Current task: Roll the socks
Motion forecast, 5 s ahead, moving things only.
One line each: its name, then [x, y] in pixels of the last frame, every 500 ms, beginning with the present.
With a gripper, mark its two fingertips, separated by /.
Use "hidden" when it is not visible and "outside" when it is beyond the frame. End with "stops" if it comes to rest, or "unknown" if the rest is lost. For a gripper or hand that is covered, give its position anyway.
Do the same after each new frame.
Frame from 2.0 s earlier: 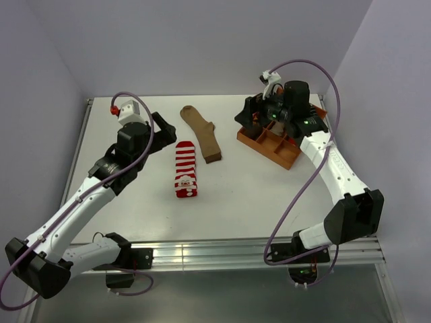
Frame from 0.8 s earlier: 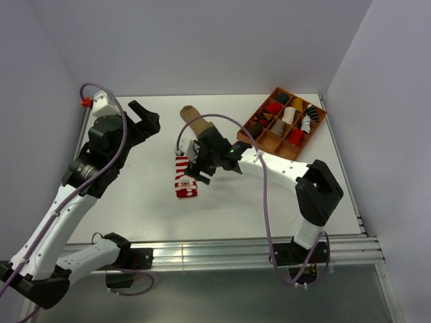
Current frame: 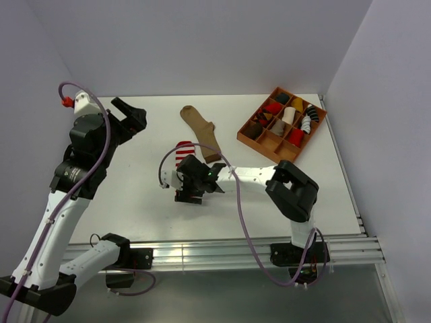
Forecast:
red and white striped sock: [186, 170] [186, 170] [187, 174] [190, 177] [193, 179] stops
robot's left gripper: [123, 123]/[143, 110] [132, 138]/[151, 127] [148, 161]/[152, 158] [167, 177]/[169, 176] [177, 187]/[182, 187] [183, 189]/[188, 189] [187, 196]/[193, 197] [185, 198]/[192, 198] [184, 196]/[191, 197] [186, 194]/[194, 195] [188, 195]/[194, 196]
robot's right gripper: [190, 199]/[191, 182] [190, 193]/[190, 191] [194, 196]/[194, 195] [193, 203]/[193, 203] [198, 204]/[198, 204] [199, 203]/[199, 203] [199, 200]/[200, 199] stops

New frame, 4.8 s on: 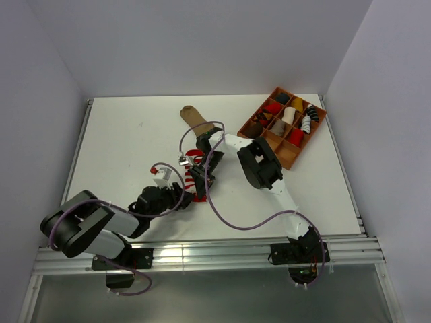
red and white striped sock: [195, 176] [193, 176] [192, 177] [193, 178] [194, 180] [194, 185] [195, 188] [195, 189] [194, 186] [196, 184] [199, 181]
robot's left gripper: [188, 194]/[194, 195] [189, 196]/[192, 196] [191, 197]/[191, 197] [195, 198]/[195, 198] [191, 200]/[191, 200] [190, 208]/[190, 208] [190, 211]/[190, 211] [190, 212]/[190, 212] [186, 206]/[188, 204] [178, 196]/[181, 194] [186, 187]/[190, 186]
robot's right gripper: [199, 199]/[199, 199] [198, 198]/[199, 198] [198, 195]/[200, 195] [215, 169]/[216, 166] [210, 201]/[209, 194] [202, 212]/[200, 203] [199, 215]/[196, 207] [198, 213]/[197, 212] [196, 204]/[196, 203] [200, 204]/[200, 203] [203, 200]/[203, 199]

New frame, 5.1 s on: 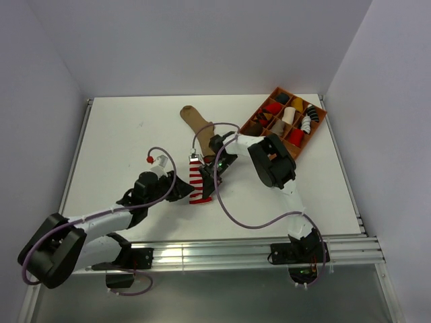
red and white striped sock: [200, 180] [201, 178] [202, 179] [203, 180] [203, 182] [201, 187] [200, 190] [200, 191] [200, 191] [199, 191] [208, 193]
robot's left gripper: [190, 188]/[194, 187] [196, 191]/[202, 191] [199, 193]/[202, 193] [205, 193]/[205, 193] [204, 197]/[204, 197] [201, 202]/[201, 202] [199, 207]/[199, 207] [197, 207]/[197, 207] [197, 207]/[197, 207] [193, 205]/[195, 203] [190, 200]/[192, 197]
robot's right gripper: [203, 199]/[204, 199] [205, 196]/[205, 196] [205, 194]/[206, 195] [208, 193]/[209, 193] [213, 183]/[215, 180] [213, 202]/[213, 190] [205, 215]/[203, 203] [203, 214]/[201, 208] [202, 210]/[201, 208] [201, 208]/[201, 207] [211, 208]/[211, 207]

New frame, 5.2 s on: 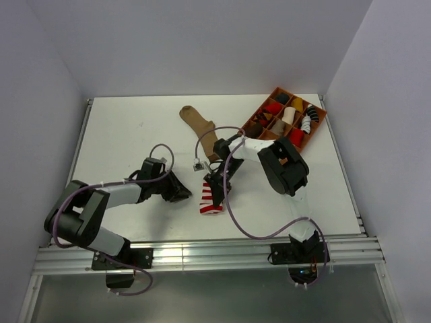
red and white striped sock: [212, 194] [213, 193] [216, 191] [218, 190] [219, 189] [220, 189] [222, 188] [221, 190] [219, 193] stops
robot's left gripper: [188, 195]/[190, 193] [193, 190]/[197, 188] [205, 194]/[211, 194] [212, 197]/[216, 198] [216, 198]/[220, 199] [219, 198]/[220, 199] [223, 197]/[223, 197] [221, 200]/[221, 200] [217, 203]/[217, 203] stops
robot's right gripper: [214, 207]/[214, 206] [215, 206]/[215, 205] [216, 203]/[216, 203] [220, 201]/[220, 201] [222, 199]/[222, 200] [222, 199]/[223, 199] [223, 194]/[226, 193] [230, 183]/[233, 180] [230, 201]/[231, 189] [222, 216]/[220, 202] [219, 209]/[218, 205]

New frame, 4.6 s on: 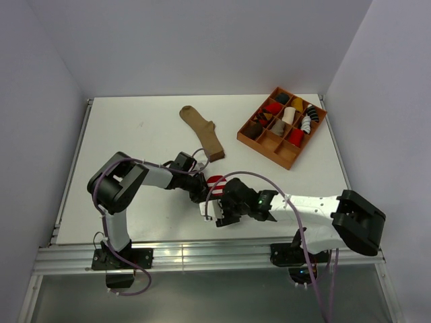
red and white striped sock: [217, 194] [217, 193] [217, 191] [216, 189] [215, 189] [216, 189] [217, 191] [218, 191] [219, 191] [221, 190] [224, 187]
robot's left gripper: [217, 204]/[217, 204] [216, 203]/[216, 203] [214, 203]/[216, 201] [211, 198]/[214, 197] [200, 192]/[205, 190] [193, 189]/[199, 189] [208, 188]/[215, 191] [212, 193]/[218, 196] [211, 196]/[217, 198] [215, 196]/[217, 196] [218, 191]/[220, 191]
robot's right gripper: [222, 217]/[219, 204] [218, 208]/[218, 205] [220, 203]/[220, 201] [218, 200]/[219, 199] [217, 200]/[218, 200] [218, 201]/[218, 201] [218, 202]/[218, 201] [219, 201]/[219, 201] [218, 200]/[219, 200] [219, 199]/[221, 199] [222, 192]/[225, 191]

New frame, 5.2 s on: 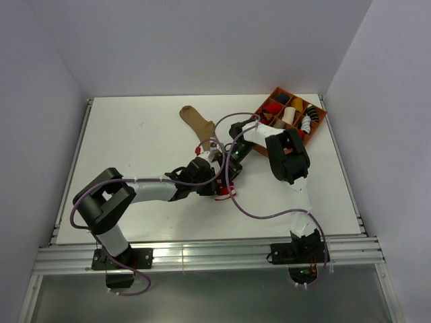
red and white striped sock: [224, 186] [220, 189] [216, 190] [215, 192] [214, 194] [213, 194] [214, 194] [219, 193] stops
robot's left gripper: [218, 191]/[220, 191] [214, 194]/[216, 194] [209, 195]/[210, 195] [207, 197]/[209, 196] [208, 199]/[209, 198] [208, 199]/[209, 199] [208, 198]/[209, 198] [212, 194]/[214, 193] [209, 195]/[211, 193] [198, 185]/[203, 183] [209, 184]/[216, 186]
robot's right gripper: [223, 186]/[224, 186] [224, 176]/[227, 174] [233, 179]/[237, 176] [233, 188]/[235, 179] [221, 203]/[220, 190] [219, 208]/[216, 195] [219, 201]/[218, 199] [224, 197]/[224, 195] stops

